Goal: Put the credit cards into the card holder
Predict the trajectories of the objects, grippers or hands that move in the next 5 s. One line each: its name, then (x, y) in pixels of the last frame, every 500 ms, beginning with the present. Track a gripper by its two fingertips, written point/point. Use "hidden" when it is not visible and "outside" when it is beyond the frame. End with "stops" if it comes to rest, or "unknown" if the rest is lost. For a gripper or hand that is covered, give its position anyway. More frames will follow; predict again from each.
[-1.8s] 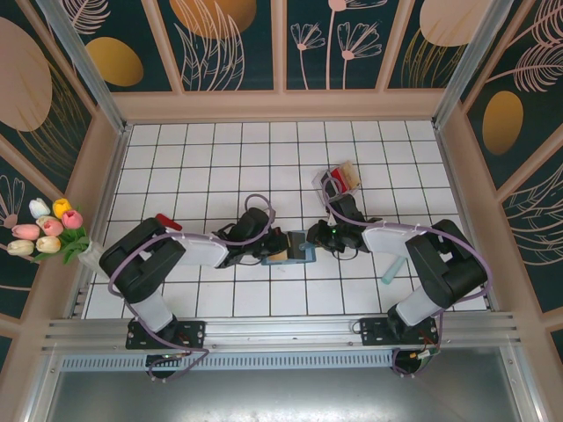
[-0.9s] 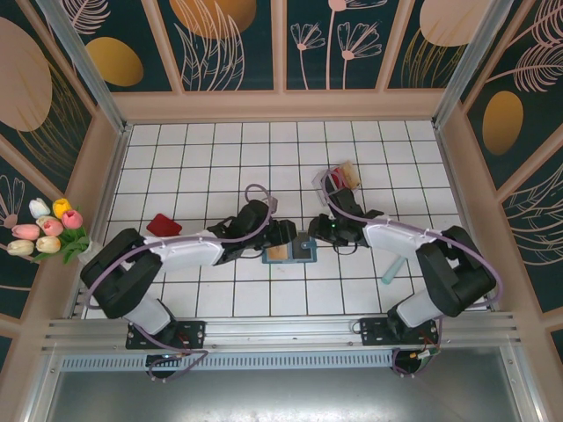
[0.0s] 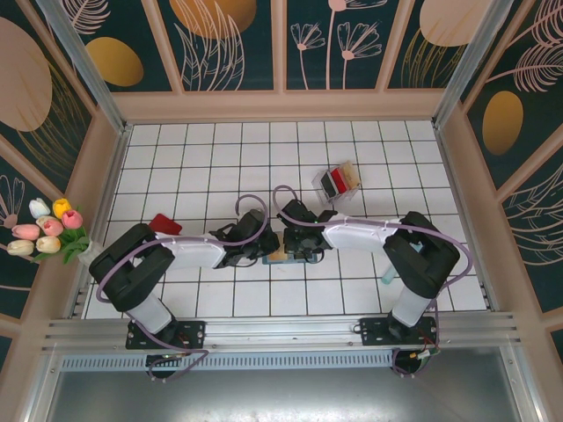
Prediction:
blue card holder: (290, 247) (294, 245) (296, 244) stops
robot's left gripper: (274, 243)/(276, 242) (276, 242)/(278, 241) (276, 242)/(278, 241) (279, 240)/(280, 240) (281, 240)/(283, 239) (281, 240)/(285, 239) (284, 237)/(291, 235) (277, 213)/(291, 209) (304, 180)/(319, 173) (309, 185)/(324, 179) (308, 189)/(321, 183)
robot's right gripper: (293, 245)/(296, 246) (308, 242)/(311, 242) (325, 241)/(328, 242) (333, 238)/(337, 239) (331, 237)/(337, 239) (339, 239)/(345, 241) (337, 228)/(347, 232) (350, 181)/(364, 186) (354, 163)/(370, 165) (348, 171)/(364, 171) (348, 172)/(365, 171)

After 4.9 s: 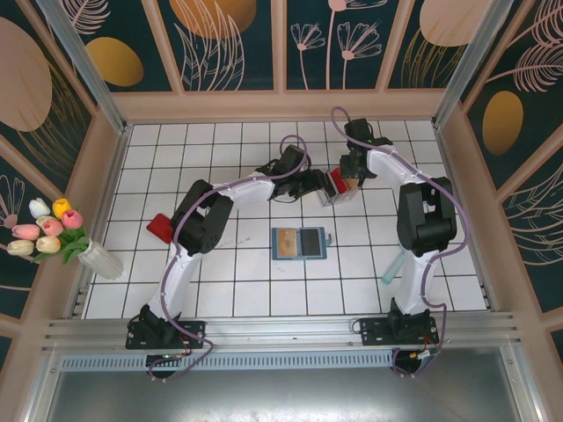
clear box of cards: (337, 184) (334, 185) (325, 190) (316, 196) stops
gold credit card: (349, 175) (346, 177) (337, 183) (327, 189) (327, 189) (327, 188) (327, 188) (325, 185) (323, 184) hidden hidden
robot's left gripper: (309, 188)/(322, 182) (310, 188)/(321, 184) (297, 195)/(307, 192) (290, 199)/(299, 197) (290, 199)/(299, 197) (290, 199)/(299, 197) (290, 199)/(299, 197) (289, 199)/(299, 197) (284, 200)/(297, 197) (282, 198)/(296, 195) (270, 212)/(283, 208)
robot's right gripper: (348, 172)/(364, 171) (349, 172)/(365, 171) (333, 180)/(349, 177) (327, 185)/(342, 181) (328, 184)/(341, 180) (330, 181)/(338, 179) (332, 179)/(335, 178) (329, 176)/(330, 176) (327, 172)/(327, 172) (329, 180)/(329, 180) (317, 201)/(317, 201)

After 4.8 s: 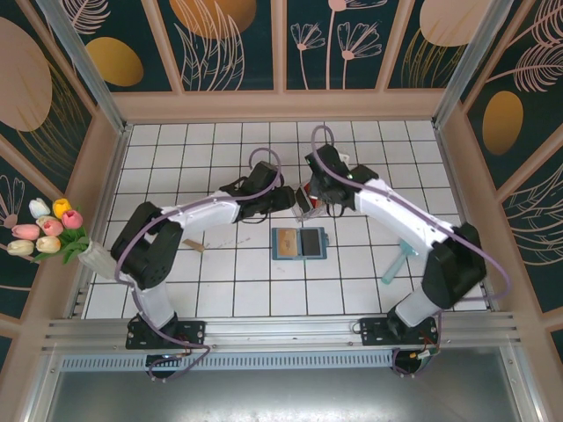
gold credit card: hidden (311, 231) (314, 241) (317, 223) (320, 205) (324, 186) stops
robot's left gripper: (275, 201)/(290, 198) (267, 230)/(280, 226) (271, 233)/(283, 229) (272, 232)/(283, 228) (274, 201)/(288, 195) (280, 199)/(294, 193) (283, 201)/(297, 195) stops
robot's right gripper: (324, 188)/(324, 188) (316, 220)/(316, 220) (317, 229)/(317, 229) (320, 225)/(320, 226) (337, 170)/(337, 170) (327, 174)/(328, 174) (326, 177)/(329, 177) (325, 179)/(335, 176) (322, 184)/(335, 180) (324, 185)/(336, 181) (328, 182)/(333, 181)

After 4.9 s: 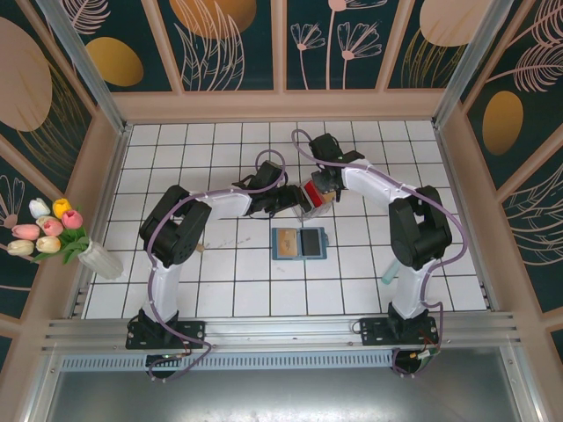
gold credit card: (324, 190) (323, 189) (322, 186) (318, 174) (314, 165) (306, 162) (304, 167) (305, 200) (307, 233) (319, 238) (322, 240)
robot's left gripper: (284, 204)/(298, 198) (284, 204)/(298, 198) (284, 204)/(298, 198) (280, 200)/(295, 193) (284, 169)/(292, 159) (296, 161)/(297, 156) (296, 155)/(296, 155) (289, 173)/(292, 166) (274, 221)/(287, 215) (268, 230)/(283, 224) (269, 235)/(283, 230)
robot's right gripper: (327, 183)/(334, 181) (329, 181)/(330, 180) (326, 176)/(326, 176) (320, 170)/(321, 170) (324, 158)/(324, 158) (314, 156)/(314, 156) (311, 158)/(313, 159) (317, 170)/(317, 170) (309, 232)/(310, 232) (322, 237)/(322, 237) (326, 236)/(327, 236)

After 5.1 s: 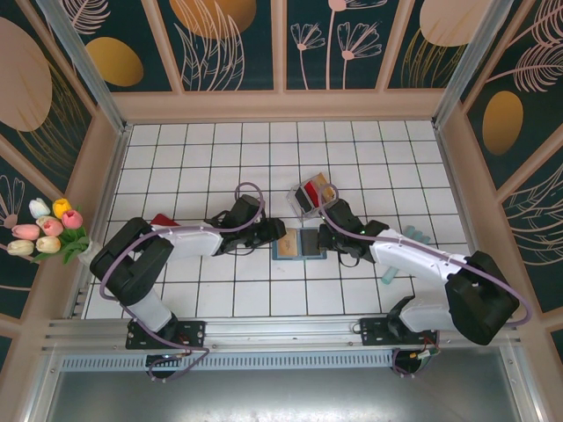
black credit card: (310, 243) (310, 243) (309, 243) (309, 242) (309, 241) (309, 241) (309, 241) (309, 241) (306, 239) (296, 238) (291, 238)
gold credit card: (323, 240) (323, 240) (322, 240) (324, 240) (327, 239) (329, 239) (329, 238) (328, 238) (324, 234) (314, 230) (324, 217)
robot's right gripper: (326, 236)/(327, 236) (327, 237)/(327, 237) (324, 237)/(324, 237) (327, 234)/(327, 234) (332, 236)/(332, 236) (331, 240)/(331, 240) (330, 240)/(331, 240) (329, 237)/(329, 237) (324, 235)/(324, 235) (311, 229)/(311, 229) (325, 218)/(325, 219)

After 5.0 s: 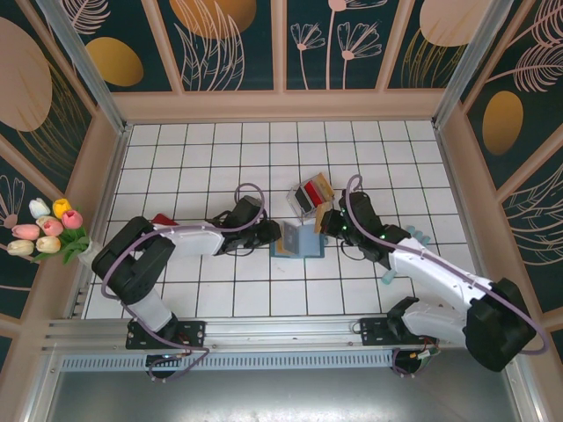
gold credit card: (324, 217) (310, 234) (302, 239) (298, 239) (299, 241) (297, 242) (297, 240) (296, 239) (290, 240) (289, 242) (283, 241)
robot's right gripper: (325, 219)/(325, 219) (311, 233)/(311, 233) (306, 239)/(306, 239) (302, 239)/(303, 240) (305, 242)/(305, 242) (302, 243)/(303, 243) (305, 239)/(305, 239) (301, 240)/(301, 240) (294, 239)/(297, 240) (295, 243)/(298, 244) (290, 242)/(294, 243)

